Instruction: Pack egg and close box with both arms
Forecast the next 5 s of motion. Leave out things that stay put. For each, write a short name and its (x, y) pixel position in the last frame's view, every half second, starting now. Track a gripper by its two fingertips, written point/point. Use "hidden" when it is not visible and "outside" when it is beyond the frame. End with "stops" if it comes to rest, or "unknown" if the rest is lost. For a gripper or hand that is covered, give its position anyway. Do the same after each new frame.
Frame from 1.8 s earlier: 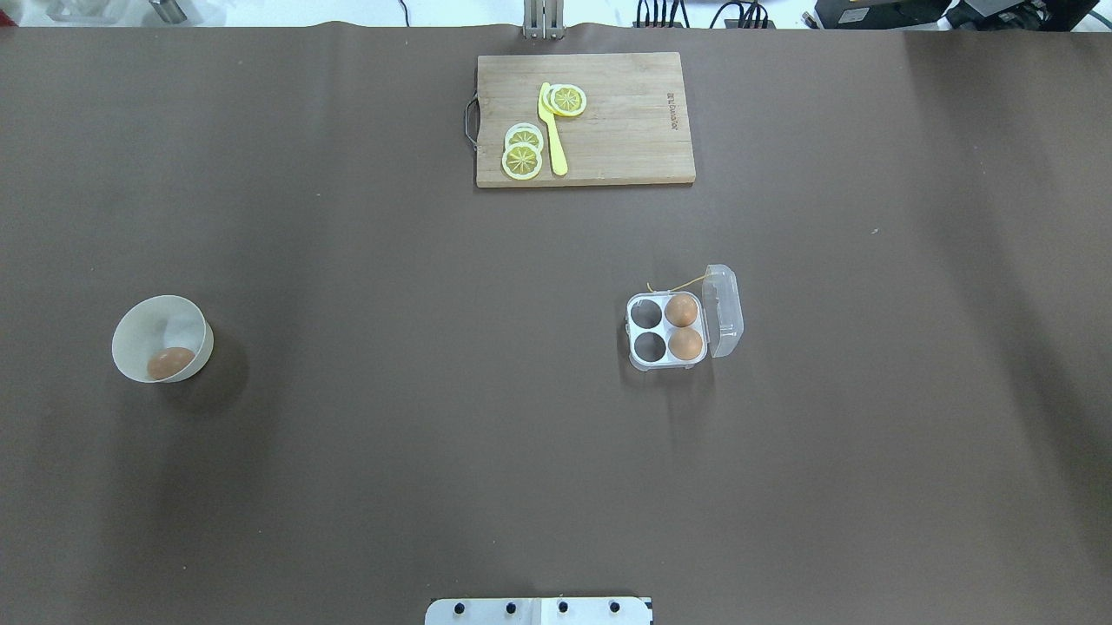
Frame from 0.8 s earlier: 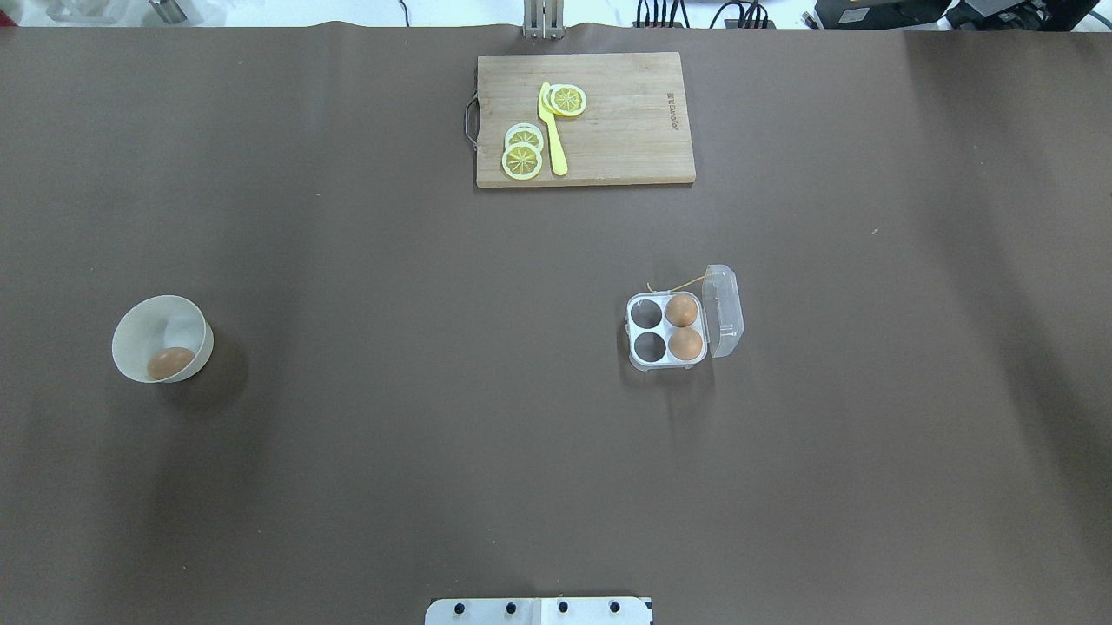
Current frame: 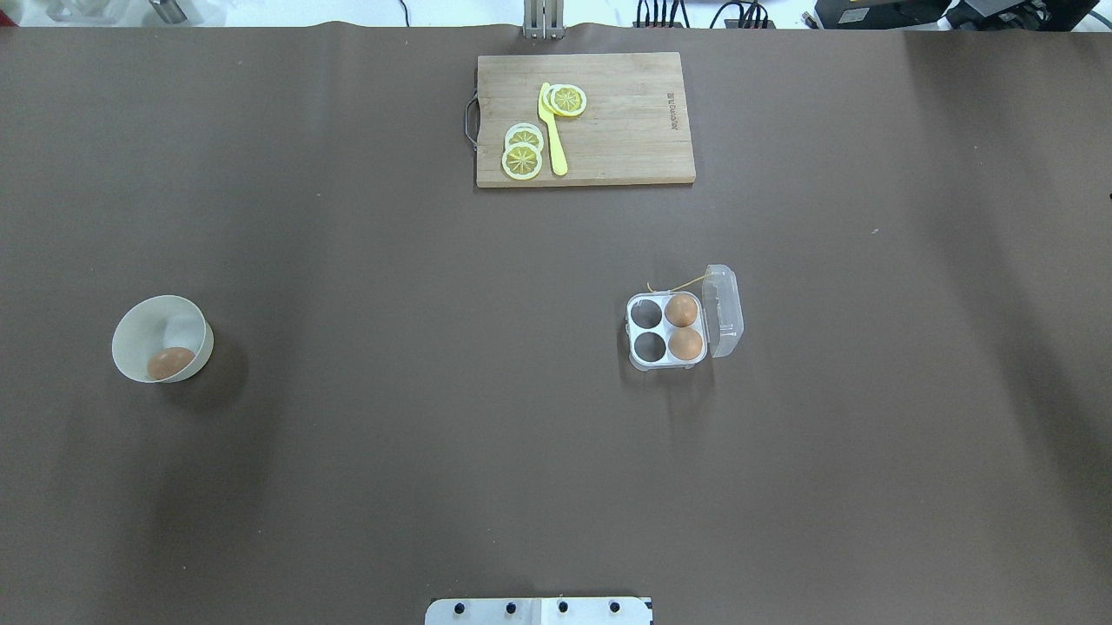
robot's left gripper: outside outside (44, 267)/(75, 306) (107, 308)/(130, 349) (116, 318)/(135, 356) (137, 327)/(154, 362) (145, 331)/(161, 366) (151, 335)/(167, 369) (155, 339)/(170, 373) stops
robot's right gripper: outside (1109, 206)/outside (1098, 210)/outside stops

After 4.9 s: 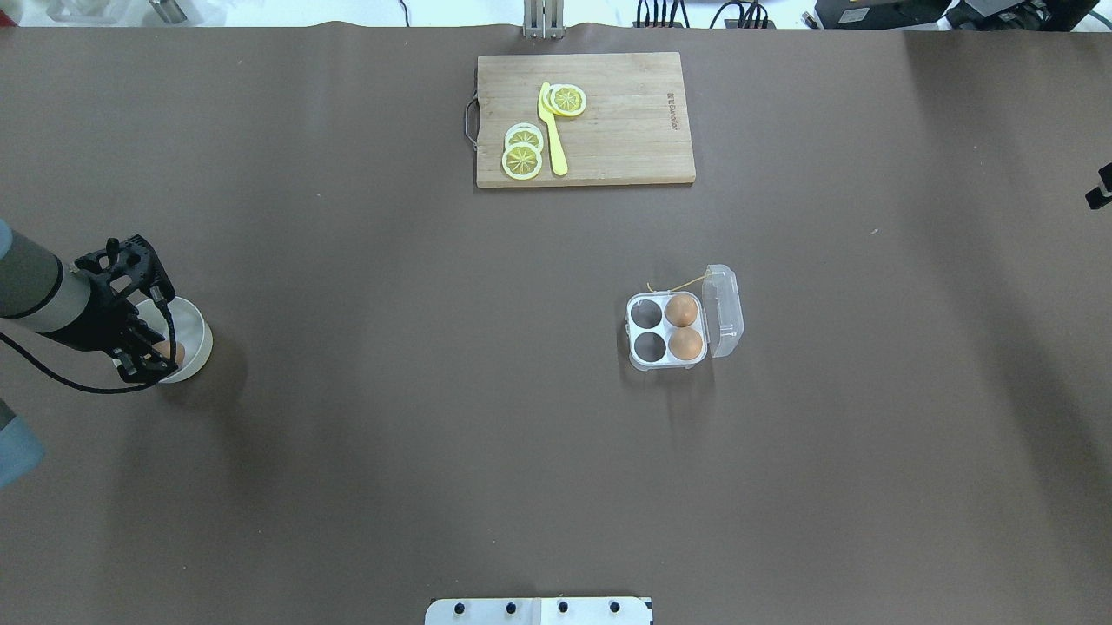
brown egg: (167, 354) (201, 314) (284, 278) (374, 250) (463, 261) (561, 306) (626, 321) (646, 320) (652, 317) stops
robot's left gripper: (161, 344)/(173, 368) (186, 306)/(199, 331) (270, 250)/(289, 270) (376, 237)/(400, 255) (476, 256)/(499, 278) (559, 295)/(582, 319) (616, 309)/(638, 335) (639, 307)/(660, 333) (643, 303)/(663, 329) (652, 304)/(672, 328) (651, 307)/(671, 332)
robot's right gripper: (1093, 203)/outside (1093, 202)/outside (1093, 205)/outside (1103, 219)/outside (1095, 228)/outside (1082, 231)/outside (1071, 231)/outside (1061, 233)/outside (1030, 232)/(1089, 228) (1026, 231)/(1085, 227) (1023, 227)/(1082, 223)

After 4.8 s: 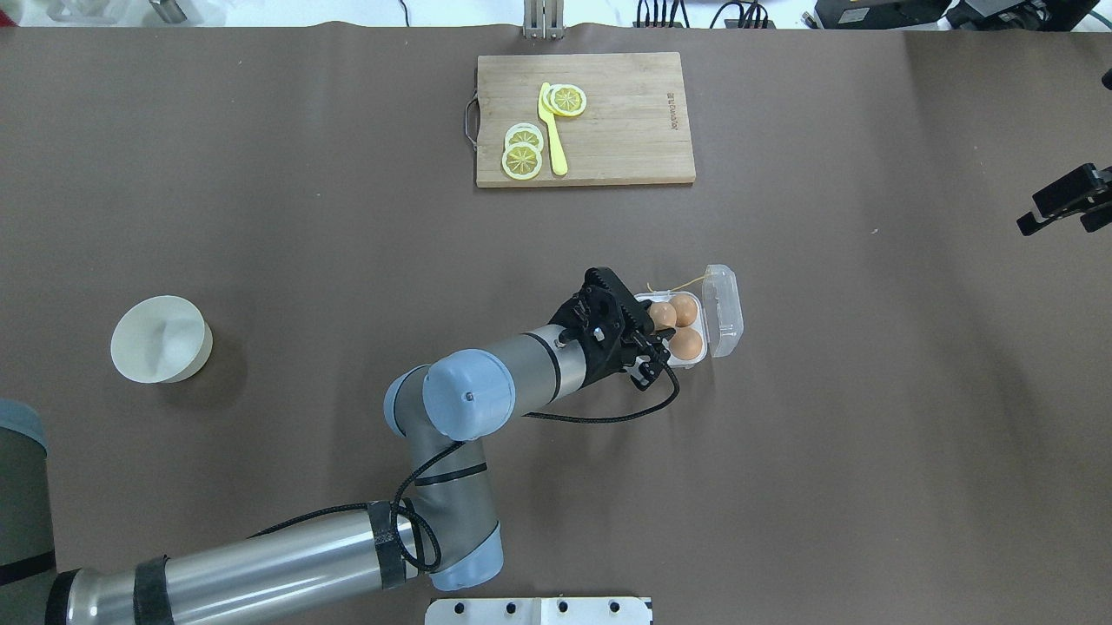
brown egg: (660, 318) (660, 324) (660, 330) (655, 340) stops
robot's left gripper: (651, 305)/(671, 330) (652, 314)/(672, 339) (650, 320)/(670, 345) (651, 320)/(672, 347) (640, 300)/(682, 351) (606, 219)/(647, 261) (526, 148)/(536, 154) (487, 107)/(487, 107) (485, 104)/(485, 104) (479, 103)/(479, 104) (462, 92)/(463, 92)
robot's right gripper: (1024, 229)/(1083, 225) (1021, 226)/(1080, 222) (1021, 225)/(1080, 222) (1021, 225)/(1081, 222) (1019, 224)/(1079, 221) (966, 209)/(1031, 218) (880, 227)/(934, 237) (804, 284)/(838, 289) (777, 306)/(791, 308) (768, 306)/(768, 306) (740, 297)/(740, 297)

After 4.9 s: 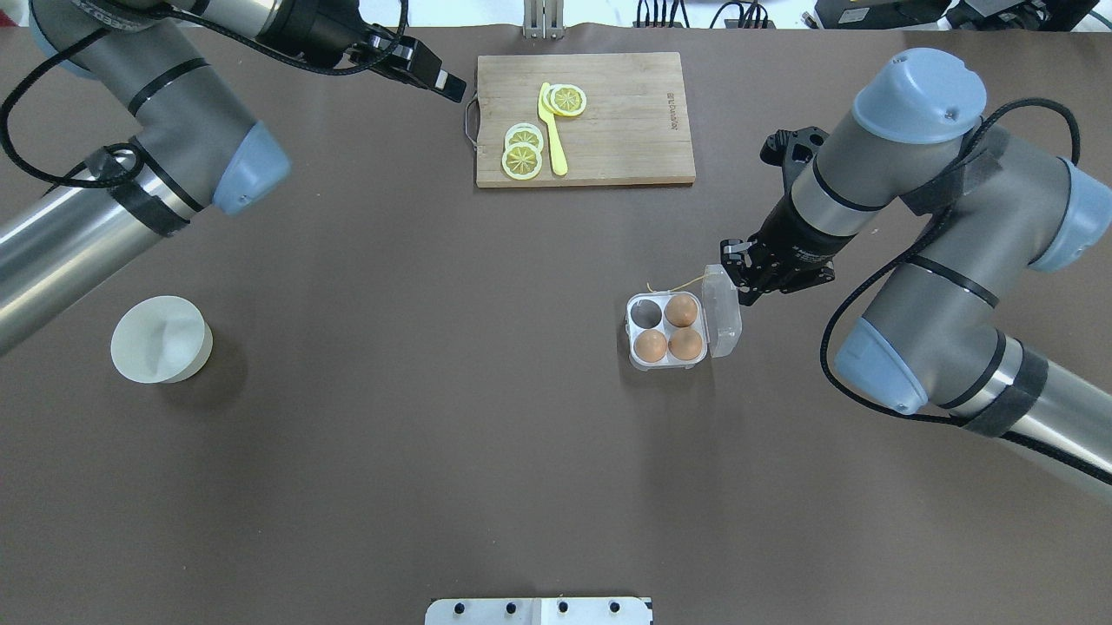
robot's left gripper: (463, 93)/(463, 93) (461, 90)/(461, 90) (459, 93)/(459, 93) (448, 102)/(448, 102) (396, 112)/(396, 112) (167, 70)/(167, 70) outside outside outside outside outside
robot's right gripper: (745, 299)/(745, 299) (707, 277)/(707, 277) (670, 262)/(670, 262) (749, 225)/(749, 225) (929, 211)/(929, 211) (1042, 210)/(1042, 210) (1104, 206)/(1104, 206) outside outside outside outside

